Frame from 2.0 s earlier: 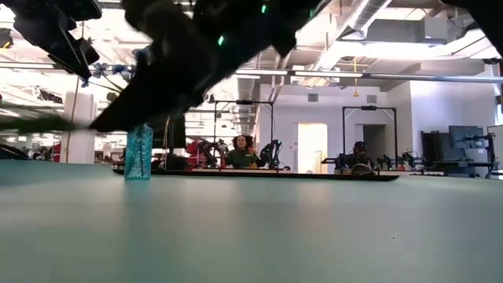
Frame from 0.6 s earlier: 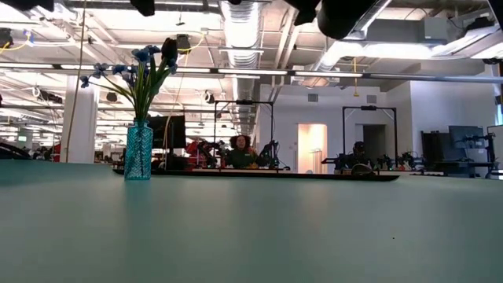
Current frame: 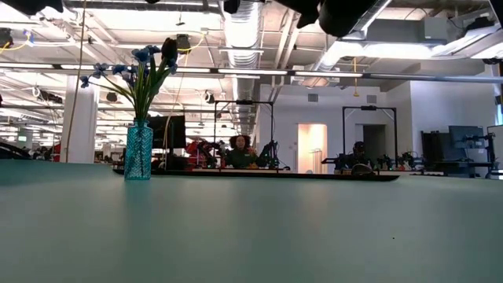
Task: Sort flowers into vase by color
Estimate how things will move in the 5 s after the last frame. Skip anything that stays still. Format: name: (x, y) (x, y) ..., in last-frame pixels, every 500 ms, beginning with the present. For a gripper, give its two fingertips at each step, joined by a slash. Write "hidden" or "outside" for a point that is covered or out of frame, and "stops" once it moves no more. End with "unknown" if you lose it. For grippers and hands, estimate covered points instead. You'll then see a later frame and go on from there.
blue artificial flower sprig: hidden hidden (204, 7) (197, 10) (164, 13) (135, 20) (129, 24) (127, 26) (130, 31) (132, 38) (132, 50)
robot's left gripper: outside outside outside outside outside (144, 23)/(144, 23) (136, 24)/(137, 24) (132, 30)/(132, 30) (137, 45)/(138, 45) (138, 51)/(138, 51) (145, 68)/(145, 68)
robot's right gripper: outside outside outside outside outside outside/(178, 2) outside/(177, 5) outside/(177, 6) outside/(175, 4) outside outside/(171, 1)

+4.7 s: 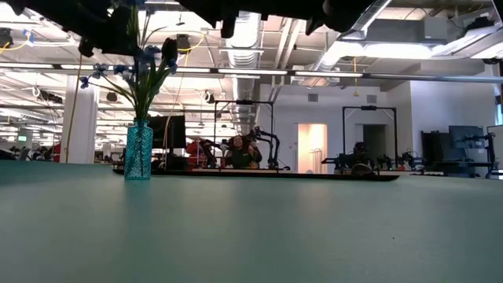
blue artificial flower sprig: (134, 41) (131, 55) (137, 75) (141, 87) (141, 88) (140, 89) (136, 83) (133, 82) (130, 83) stops
teal glass vase: (138, 151) (137, 151) (136, 151) (134, 150) (134, 150) (133, 150) (130, 151) stops
robot's left gripper: (143, 55)/(143, 55) (144, 73)/(144, 73) (145, 93)/(146, 93) (147, 104)/(147, 104) (144, 106)/(145, 106) (138, 110)/(144, 110) (134, 99)/(139, 98) (130, 78)/(134, 76) (122, 56)/(125, 53) (133, 4)/outside outside
robot's right gripper: outside outside/(171, 1) outside/(171, 0) outside/(171, 0) outside/(171, 1) outside/(171, 1) outside/(171, 1) outside/(171, 1) outside/(171, 1) outside outside/(225, 3)

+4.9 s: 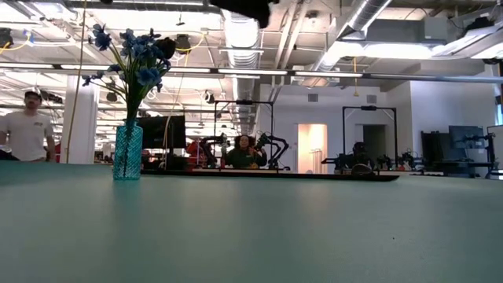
robot's left gripper: outside outside outside (105, 20)/(95, 12) (108, 44)/(107, 44) (107, 53)/(107, 53) (109, 50)/(109, 50) (111, 54)/(111, 54) stops
robot's right gripper: outside/(211, 4) outside/(268, 6) (306, 27)/(307, 40) (332, 55)/(331, 56) (353, 71)/(353, 71) (364, 76)/(364, 76) (359, 77)/(359, 77) (354, 82)/(354, 83) (371, 99)/(371, 99) (391, 85)/(390, 85) (393, 89)/(391, 90)

